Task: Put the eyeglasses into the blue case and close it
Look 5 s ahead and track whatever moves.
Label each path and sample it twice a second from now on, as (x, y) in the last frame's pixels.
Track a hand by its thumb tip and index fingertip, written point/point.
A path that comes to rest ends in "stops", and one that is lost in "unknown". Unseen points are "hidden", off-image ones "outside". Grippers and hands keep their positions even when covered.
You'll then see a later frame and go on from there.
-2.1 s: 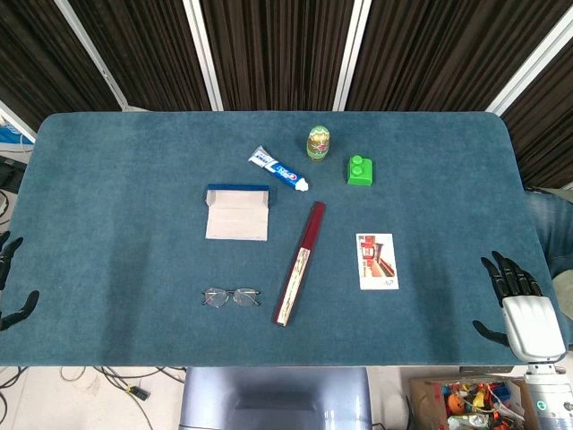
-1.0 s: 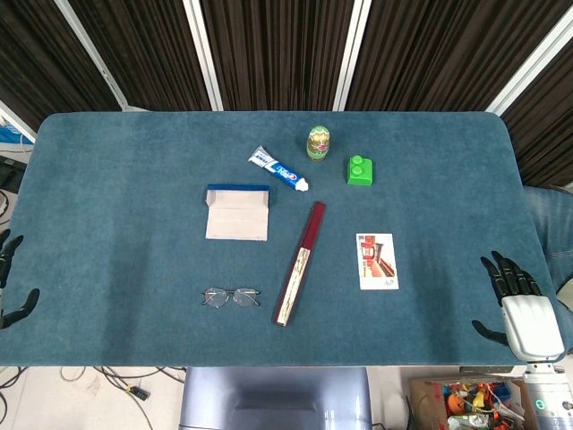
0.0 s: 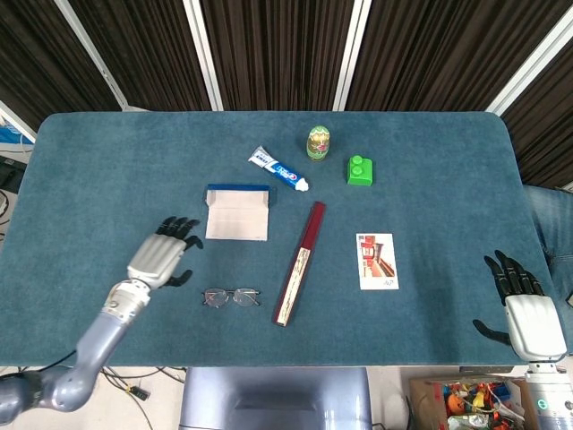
wire-rimmed eyeglasses: (231, 297) (231, 297) (231, 297) (231, 297) (230, 296) (229, 294) (225, 289) (228, 274) (233, 252) (232, 233) (232, 223)
left robot hand: (190, 271)/(201, 246) (223, 293)/(231, 272) (229, 296)/(233, 284) (230, 296)/(233, 290) (230, 295)/(232, 289) (229, 292)/(230, 287) (225, 288)/(227, 283) (226, 273)/(229, 267) (231, 252)/(233, 246) (230, 233)/(233, 226) (231, 223)/(233, 216)

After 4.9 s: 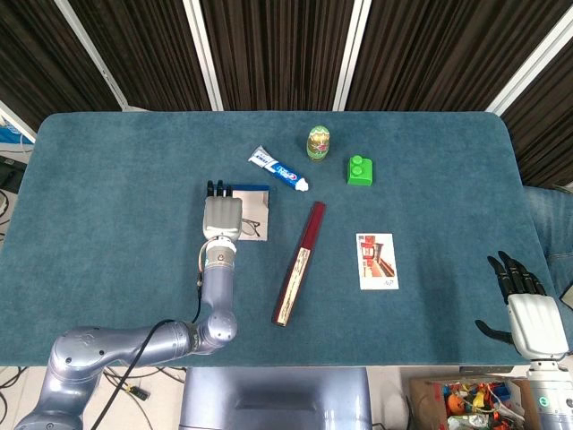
wire-rimmed eyeglasses: (233, 225) (232, 217) (234, 214) (235, 212) (238, 211) stops
left robot hand: (231, 225)/(233, 219) (231, 217)/(233, 211) (232, 214)/(234, 207) (233, 212)/(235, 206) (236, 211)/(238, 205) (238, 211)/(240, 203) (239, 210)/(244, 181) (238, 228)/(248, 194) (227, 244)/(238, 207) stops

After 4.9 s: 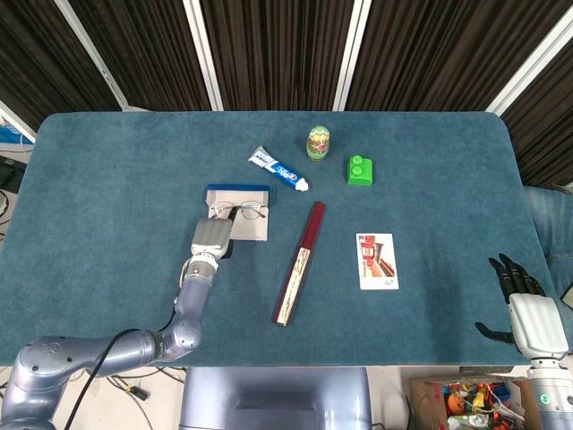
wire-rimmed eyeglasses: (239, 210) (239, 210) (239, 207) (237, 204) (236, 201) stops
left robot hand: (229, 242)/(236, 207) (230, 242)/(236, 207) (231, 240)/(237, 205) (229, 236)/(235, 201) (228, 232)/(233, 198) (228, 228)/(233, 195) (228, 225)/(234, 192) (228, 226)/(235, 193) (229, 239)/(237, 203) (228, 248)/(237, 210) (227, 243)/(238, 207)

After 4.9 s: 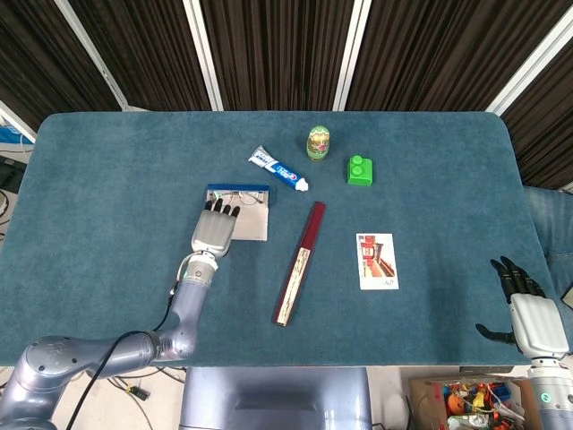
wire-rimmed eyeglasses: (236, 198) (236, 198) (237, 197) (238, 194) (240, 190) (240, 189) (240, 189) (240, 189) (240, 189) (234, 197) (228, 206)
blue glasses case: (237, 212) (237, 212) (237, 211) (238, 207) (240, 201) (241, 196) (241, 195) (241, 195) (241, 194) (235, 202) (228, 210)
left robot hand: (227, 244)/(238, 207) (227, 242)/(239, 207) (227, 240)/(240, 206) (227, 235)/(238, 206) (228, 225)/(237, 199) (229, 217)/(237, 193) (230, 214)/(238, 192) (229, 213)/(236, 192) (228, 212)/(235, 193) (217, 216)/(224, 197) (207, 223)/(212, 203)

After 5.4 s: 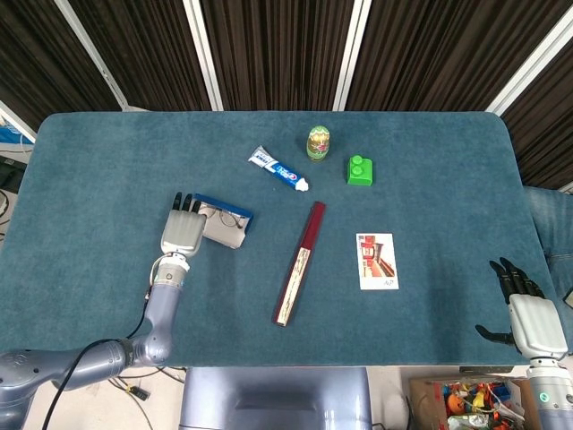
wire-rimmed eyeglasses: (218, 215) (220, 219) (226, 214) (230, 210) (231, 208) (231, 208) hidden hidden hidden hidden hidden
blue glasses case: (219, 220) (222, 219) (229, 215) (234, 212) stops
left robot hand: (199, 235)/(203, 214) (206, 231)/(210, 210) (211, 224)/(216, 201) (214, 217)/(219, 196) (214, 211)/(218, 193) (214, 209)/(219, 192) (215, 205)/(220, 185) (218, 202)/(224, 175) (221, 201)/(228, 165) (223, 203)/(234, 169) (223, 209)/(235, 182)

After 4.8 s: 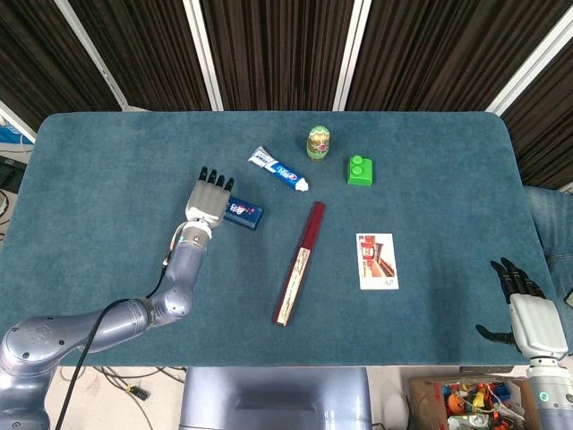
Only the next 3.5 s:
left robot hand: (221, 207)/(232, 178) (226, 211)/(239, 188) (228, 214)/(244, 190) (228, 214)/(244, 188) (228, 214)/(242, 190) (227, 214)/(242, 189) (229, 215)/(248, 183) (206, 224)/(219, 177)

